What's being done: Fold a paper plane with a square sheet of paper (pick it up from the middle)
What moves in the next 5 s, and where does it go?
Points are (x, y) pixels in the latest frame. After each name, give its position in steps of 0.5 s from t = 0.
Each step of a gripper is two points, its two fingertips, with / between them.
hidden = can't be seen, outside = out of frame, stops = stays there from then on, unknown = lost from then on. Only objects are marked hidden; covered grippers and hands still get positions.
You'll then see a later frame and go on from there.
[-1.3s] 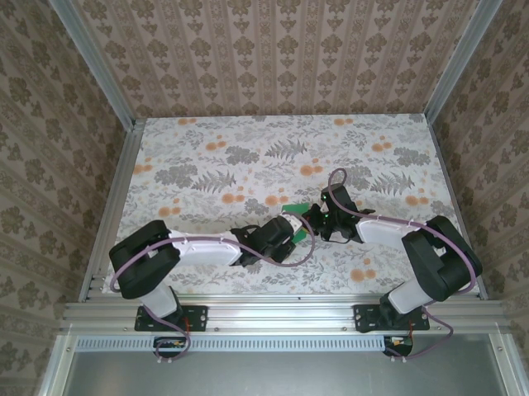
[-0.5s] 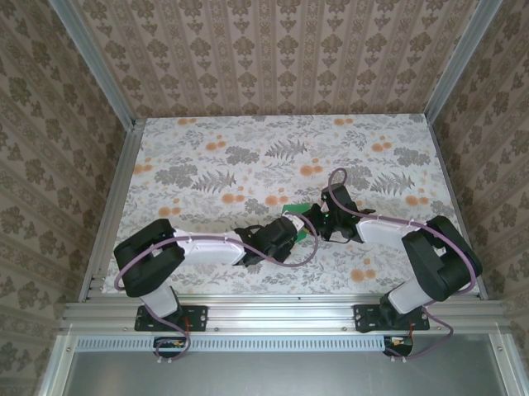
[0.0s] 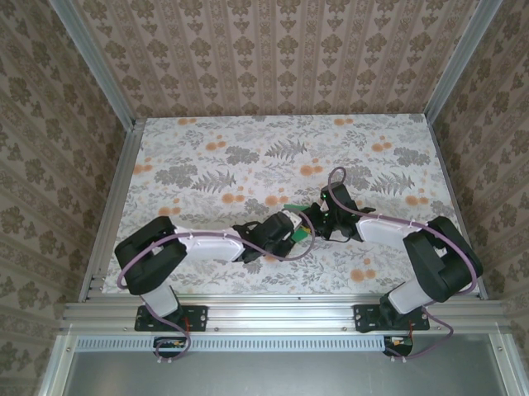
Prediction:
robot's left gripper: (286, 239)/(286, 239) (285, 236)/(286, 236) (284, 231)/(284, 231) stops

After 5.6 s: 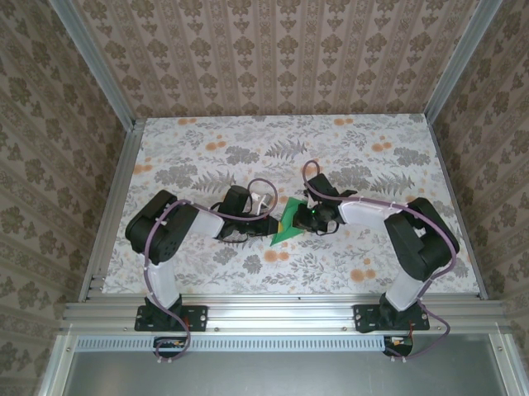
robot's right gripper: (294, 226)/(297, 227) (286, 219)/(288, 219) (286, 219)/(288, 220) (286, 218)/(288, 219) (287, 219)/(288, 219) (286, 219)/(288, 220) (291, 210)/(294, 211) (288, 212)/(289, 213) (286, 217)/(287, 218) (292, 213)/(294, 214) (297, 211)/(298, 211)

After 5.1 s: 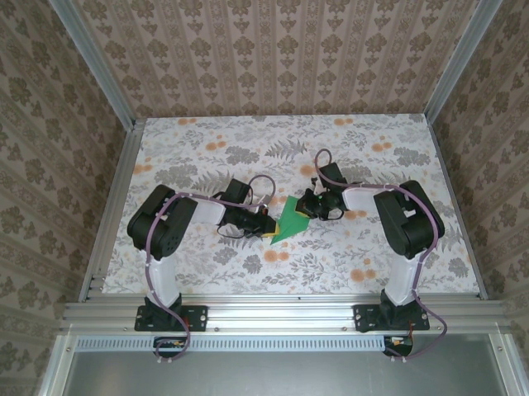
robot's right gripper: (297, 210)/(298, 211) (299, 207)/(300, 208) (303, 201)/(304, 202) (308, 194)/(310, 196) (293, 210)/(294, 211) (286, 222)/(287, 222) stops

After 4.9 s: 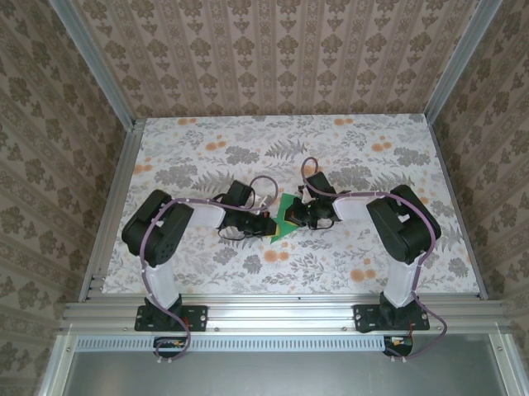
robot's right gripper: (285, 220)/(286, 220) (285, 220)/(285, 220) (285, 220)/(285, 220) (285, 219)/(285, 220) (285, 219)/(285, 220) (285, 220)/(286, 220) (283, 226)/(284, 226) (280, 230)/(280, 230) (282, 228)/(283, 228) (297, 216)/(298, 216) (312, 205)/(313, 205)

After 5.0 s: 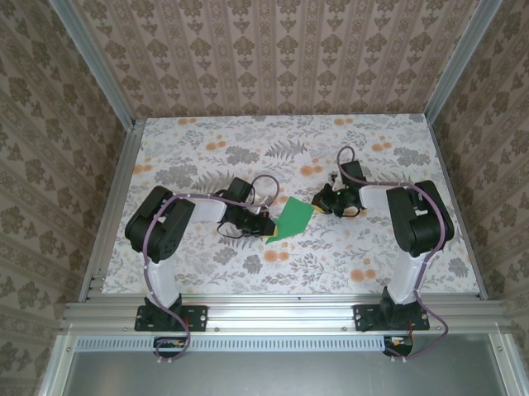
green folded paper: (292, 219) (293, 219) (293, 219) (294, 221) (297, 221) (311, 219) (326, 218) (309, 222) (292, 226) (286, 228) (287, 228)
robot's left gripper: (274, 235)/(274, 235) (275, 235)/(275, 235) (276, 237)/(276, 237) (278, 239)/(278, 239) (278, 239)/(278, 239) (250, 209)/(259, 209) (218, 214)/(229, 212) (211, 217)/(223, 215) (216, 220)/(228, 218) (244, 234)/(256, 233) (257, 239)/(271, 238)
robot's right gripper: (312, 205)/(313, 205) (315, 204)/(321, 209) (301, 226)/(308, 231) (296, 219)/(302, 225) (296, 219)/(296, 220) (323, 196)/(323, 196) (321, 207)/(322, 206) (283, 223)/(288, 221) (270, 225)/(288, 219) (291, 231)/(294, 231) (298, 232)/(300, 233)

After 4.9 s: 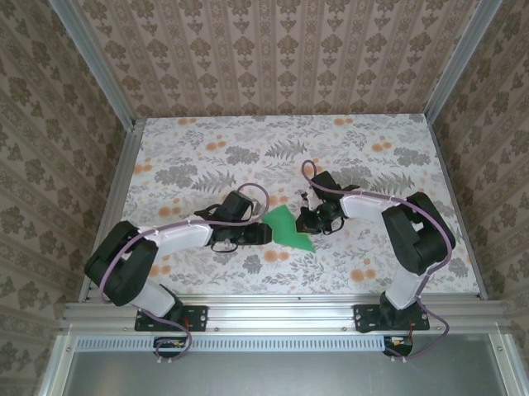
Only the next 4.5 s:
robot's left gripper: (255, 238)/(269, 237) (264, 238)/(278, 235) (271, 234)/(281, 231) (275, 231)/(284, 227) (273, 232)/(285, 226) (278, 229)/(286, 224) (280, 225)/(281, 225) (279, 223)/(279, 223) stops
robot's right gripper: (297, 231)/(298, 231) (298, 232)/(300, 233) (298, 231)/(299, 232) (298, 231)/(299, 232) (298, 230)/(300, 232) (297, 230)/(300, 231) (297, 229)/(300, 231) (305, 224)/(312, 224) (286, 240)/(296, 229) (285, 239)/(292, 229)

